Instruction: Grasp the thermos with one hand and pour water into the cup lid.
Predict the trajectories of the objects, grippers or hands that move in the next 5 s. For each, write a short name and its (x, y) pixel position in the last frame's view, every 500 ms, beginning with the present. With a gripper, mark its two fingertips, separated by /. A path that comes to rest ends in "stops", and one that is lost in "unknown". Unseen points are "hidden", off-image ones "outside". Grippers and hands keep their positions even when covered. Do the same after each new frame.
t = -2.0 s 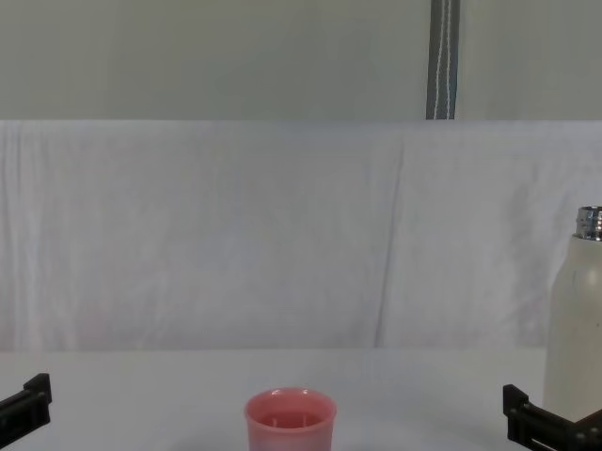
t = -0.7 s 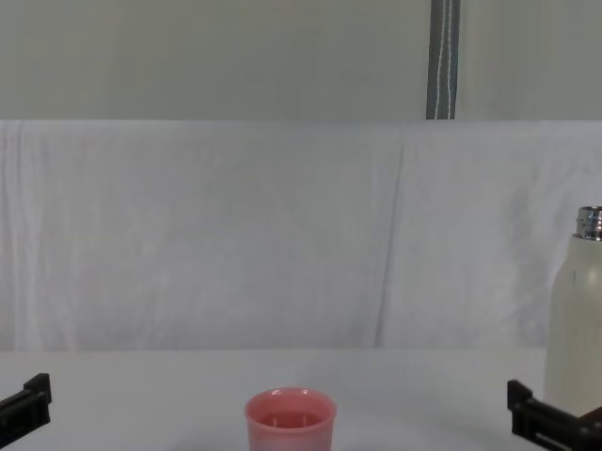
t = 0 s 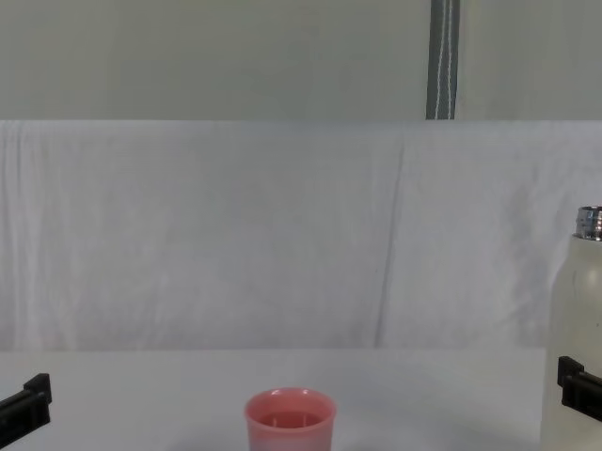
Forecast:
right gripper: (563, 369)/(600, 354) (570, 374)/(600, 359) (570, 372)/(600, 357) (570, 371)/(600, 356) (569, 368)/(600, 353) (563, 363)/(600, 349) (559, 363)/(600, 349) (550, 362)/(600, 348) (544, 362)/(600, 348) stops

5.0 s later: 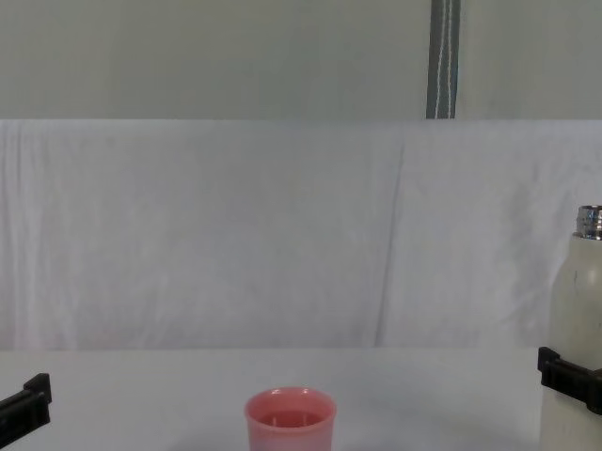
cream thermos: (583, 343) (584, 340) (578, 325) (563, 313) (544, 309) (509, 295) (470, 292) (442, 306) (432, 329) (425, 346) (428, 345)
right gripper: (544, 357)/(600, 344) (544, 353)/(600, 339) (535, 338)/(600, 322) (517, 329)/(590, 303) (498, 329)/(571, 291) (465, 325)/(529, 267) (430, 331)/(485, 256) (412, 348)/(454, 265) (409, 371)/(442, 283) (408, 389)/(432, 297) (413, 390)/(430, 298)

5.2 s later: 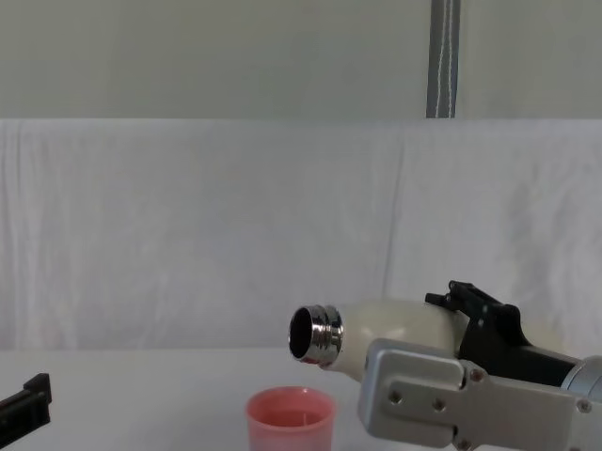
cream thermos: (429, 345) (433, 342) (435, 339) (435, 334) (435, 331) (434, 328) (432, 325) (433, 323) (435, 322) stops
right gripper: (416, 390)/(430, 299) (420, 386)/(431, 296) (423, 382)/(431, 292) (425, 378)/(429, 287) (425, 375)/(428, 283) (425, 374)/(426, 280) (425, 372)/(424, 278) (425, 370)/(424, 276) (428, 369)/(426, 274) stops

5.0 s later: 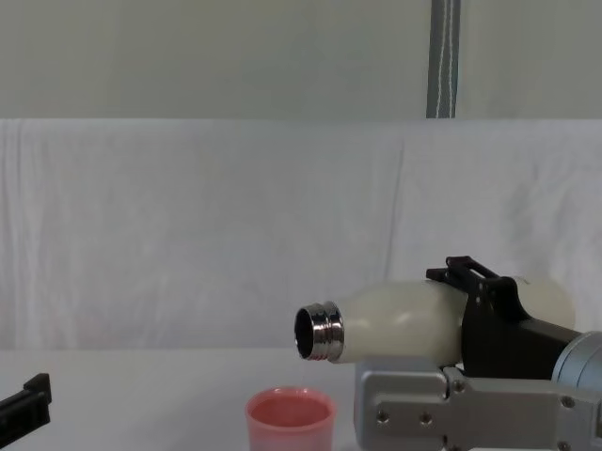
cream thermos: (437, 320) (437, 311) (443, 299) (462, 284) (485, 268) (510, 258) (537, 279) (559, 306) (567, 320) (576, 334) (575, 337)
right gripper: (429, 365)/(430, 274) (423, 357)/(439, 267) (424, 344)/(452, 254) (435, 323)/(476, 245) (448, 301)/(503, 237) (464, 283)/(532, 238) (487, 294)/(563, 270) (507, 316)/(583, 300) (519, 331)/(593, 318) (530, 347)/(600, 335) (530, 350)/(600, 339)

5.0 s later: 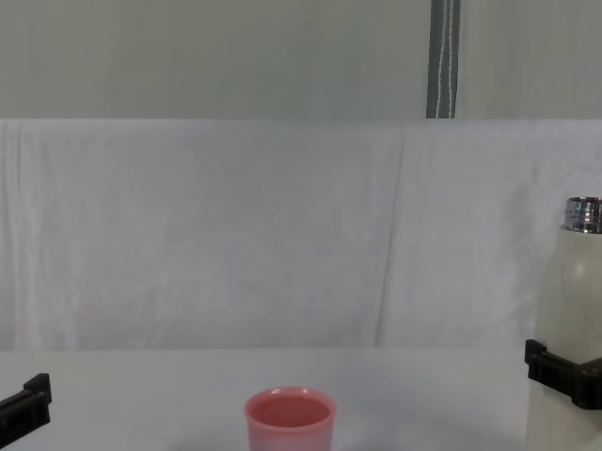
right gripper: (530, 350)/(600, 339) (529, 354)/(600, 343) (529, 355)/(600, 343) (529, 356)/(600, 344) (529, 354)/(600, 342) (531, 353)/(600, 339) (537, 350)/(600, 337) (546, 350)/(600, 337) (562, 350)/(600, 338) (577, 361)/(600, 349) (570, 385)/(600, 371)

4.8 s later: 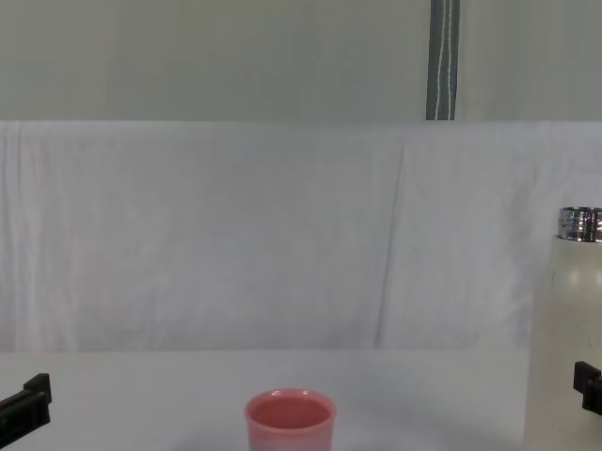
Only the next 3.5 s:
right gripper: (579, 375)/(600, 362) (555, 400)/(600, 384) (515, 420)/(600, 403) (489, 427)/(580, 410) (486, 427)/(577, 410) (482, 427)/(573, 410) stops

